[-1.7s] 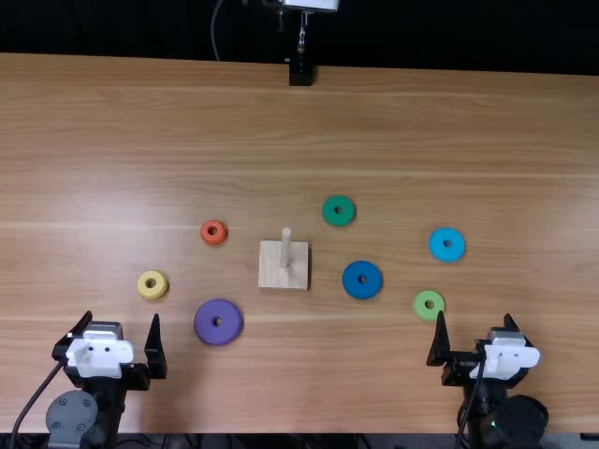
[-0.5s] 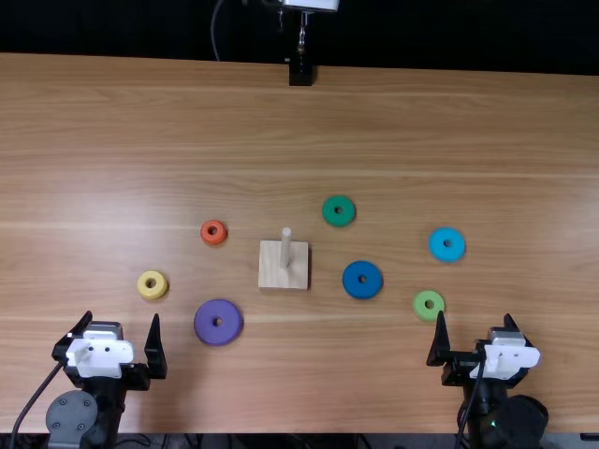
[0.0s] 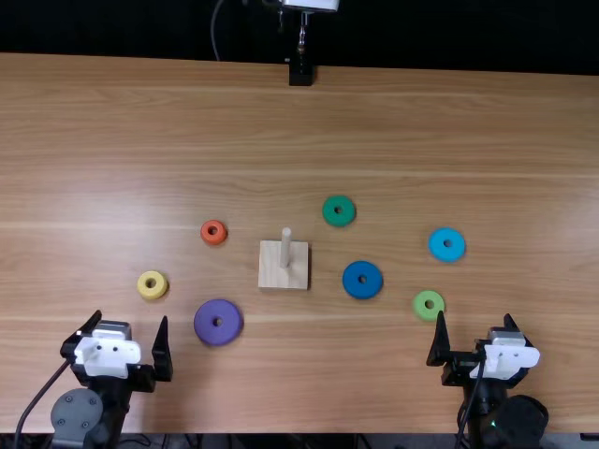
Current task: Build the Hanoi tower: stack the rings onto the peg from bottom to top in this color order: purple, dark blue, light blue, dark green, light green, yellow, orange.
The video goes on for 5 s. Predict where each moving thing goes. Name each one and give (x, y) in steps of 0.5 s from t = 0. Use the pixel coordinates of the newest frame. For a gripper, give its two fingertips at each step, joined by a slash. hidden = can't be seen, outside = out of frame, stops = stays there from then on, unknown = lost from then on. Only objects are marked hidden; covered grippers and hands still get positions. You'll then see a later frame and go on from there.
robot's left gripper: (102, 316)/(164, 321) (115, 290)/(179, 304) (135, 266)/(199, 284) (145, 284)/(206, 303) (141, 284)/(203, 303) (144, 285)/(205, 304) (159, 288)/(215, 307) (177, 308)/(230, 332) (184, 317)/(234, 343) (192, 310)/(241, 336) (195, 310)/(243, 336)

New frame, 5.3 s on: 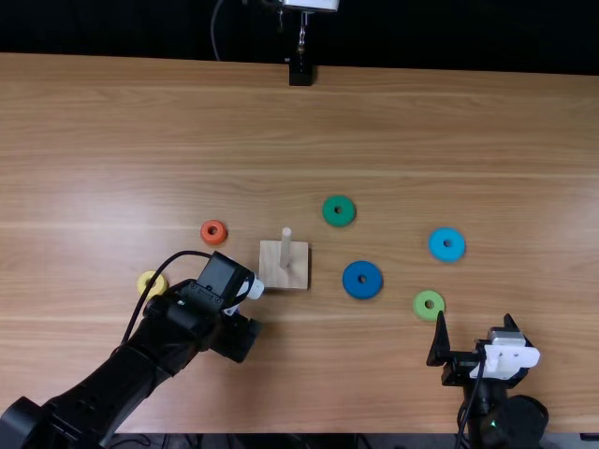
purple ring: (218, 322) (218, 322) hidden hidden hidden (245, 233) (267, 234) (280, 228) (285, 231) (285, 232) (285, 241)
robot's left gripper: (194, 312)/(242, 338) (194, 313)/(242, 339) (198, 314)/(237, 338) (199, 283)/(241, 312) (201, 248)/(247, 277) (219, 219)/(268, 245) (243, 223)/(291, 248) (256, 217)/(304, 242) (261, 221)/(308, 246) stops

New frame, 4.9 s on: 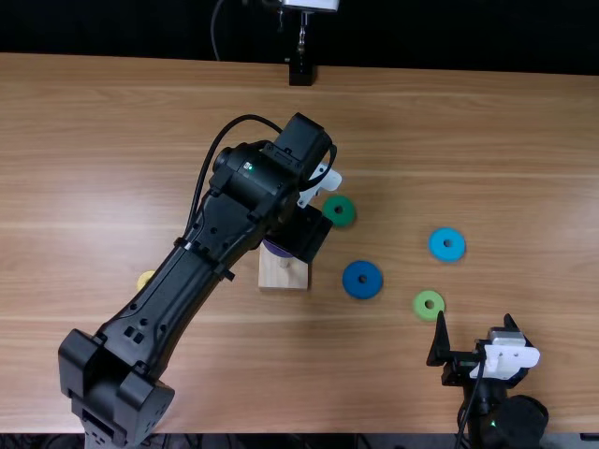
purple ring: (285, 233) (284, 261) stops
robot's left gripper: (262, 223)/(309, 248) (254, 219)/(308, 247) (201, 171)/(265, 192) (105, 157)/(179, 163) (83, 243)/(154, 244) (74, 299)/(142, 295) (87, 315)/(150, 312) (84, 312)/(147, 309) (85, 320)/(148, 318) stops

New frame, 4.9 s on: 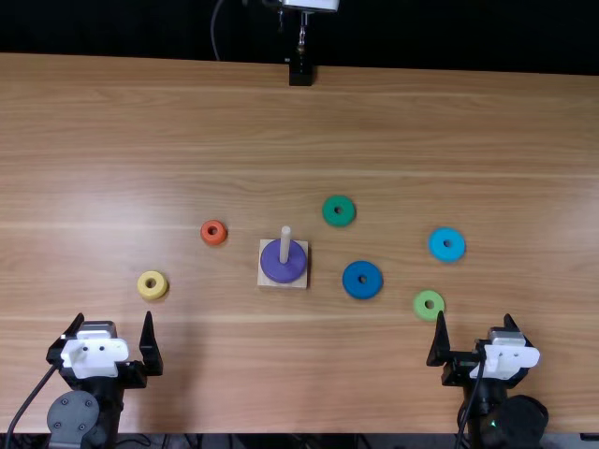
robot's right gripper: (440, 309)/(504, 310) (440, 309)/(504, 310) (448, 305)/(513, 306) (446, 251)/(518, 246) (339, 254)/(397, 224) (323, 257)/(376, 231) (333, 257)/(386, 243) (338, 281)/(389, 267) (335, 277)/(386, 264) (334, 277)/(385, 264) (338, 279)/(382, 268)

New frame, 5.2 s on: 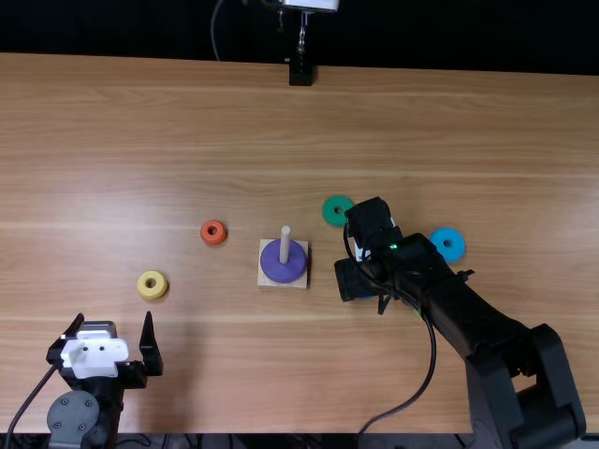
dark blue ring: (362, 280) (364, 259) hidden hidden hidden hidden hidden hidden hidden hidden (283, 257)
robot's right gripper: (341, 278)/(378, 269) (340, 256)/(379, 246) (312, 223)/(355, 206) (277, 230)/(319, 207) (267, 235)/(308, 211) (265, 235)/(306, 211) (259, 240)/(299, 215) (256, 240)/(295, 216) (256, 240)/(295, 216) (254, 246)/(299, 218) (248, 243)/(299, 212)

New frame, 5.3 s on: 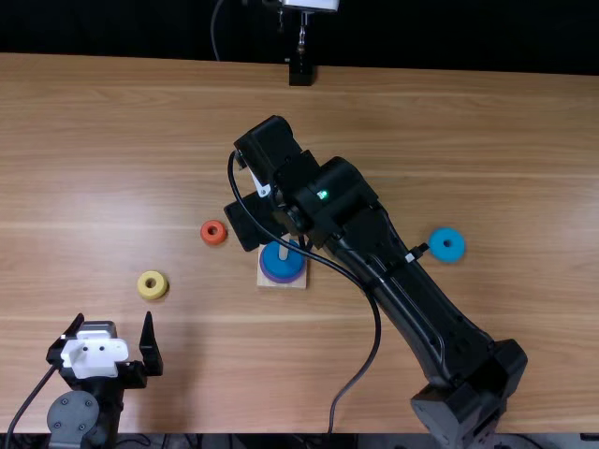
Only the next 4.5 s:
robot's right gripper: (232, 220)/(287, 188) (277, 147)/(339, 125) (401, 156)/(460, 154) (419, 217)/(474, 216) (420, 216)/(476, 216) (414, 226)/(467, 225) (421, 222)/(474, 223) (421, 225)/(474, 226) (419, 237)/(470, 238) (427, 236)/(462, 237)

